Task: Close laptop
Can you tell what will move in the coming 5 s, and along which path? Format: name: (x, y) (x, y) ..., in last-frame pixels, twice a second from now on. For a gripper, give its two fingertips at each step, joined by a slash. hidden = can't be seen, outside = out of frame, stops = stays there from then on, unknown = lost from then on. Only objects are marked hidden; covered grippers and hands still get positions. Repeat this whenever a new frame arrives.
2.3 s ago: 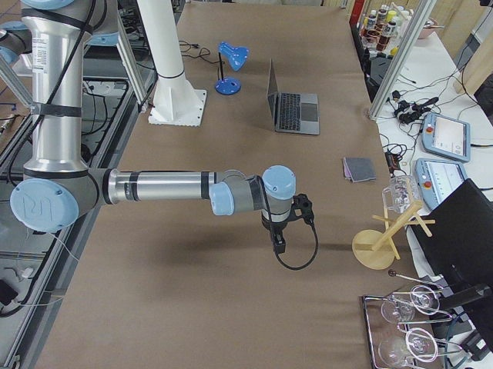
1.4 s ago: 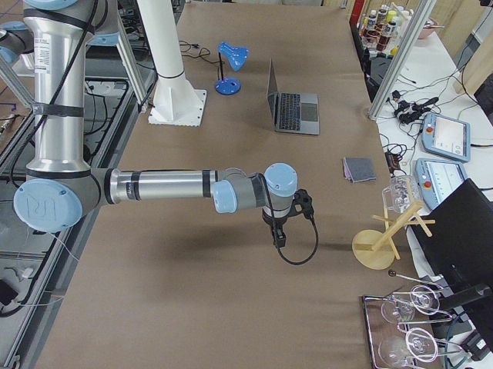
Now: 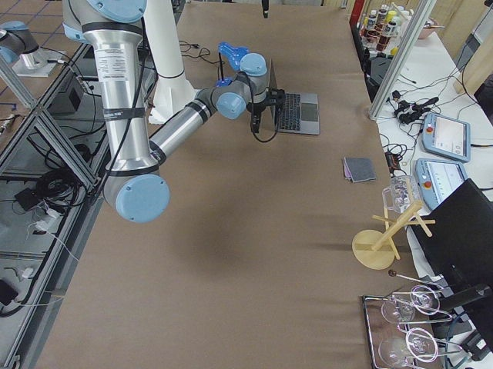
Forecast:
left gripper: (253, 132)/(257, 132) (242, 110)/(246, 110) (245, 105)/(249, 105) (249, 101)/(253, 101) (253, 98)/(257, 98) (260, 97)/(264, 96) (268, 96)/(272, 95) (277, 96)/(281, 95) (287, 98)/(291, 97) (297, 99)/(300, 98) (306, 106)/(310, 105)
right gripper: (265, 18)/(267, 18) (259, 37)/(262, 37) (259, 45)/(262, 45) (260, 51)/(263, 51) (260, 58)/(263, 58) (265, 60)/(268, 59) (271, 61)/(274, 60) (278, 63)/(281, 63) (287, 67)/(290, 67) (295, 71)/(298, 70) (303, 79)/(306, 78)

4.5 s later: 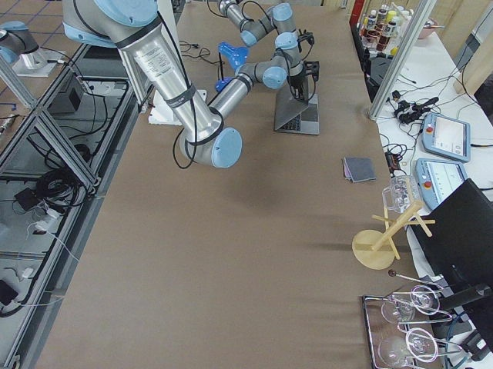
left gripper: (297, 99)/(301, 98) (307, 106)/(311, 105) (310, 113)/(313, 112) (311, 119)/(314, 118) (313, 125)/(316, 124) (310, 150)/(313, 149) (302, 187)/(306, 187) (294, 225)/(299, 224) (288, 244)/(294, 243) (285, 248)/(290, 247) (281, 251)/(286, 251)
right gripper: (296, 72)/(299, 71) (304, 80)/(307, 79) (306, 87)/(309, 86) (308, 94)/(311, 93) (302, 71)/(304, 71) outside outside outside outside outside outside

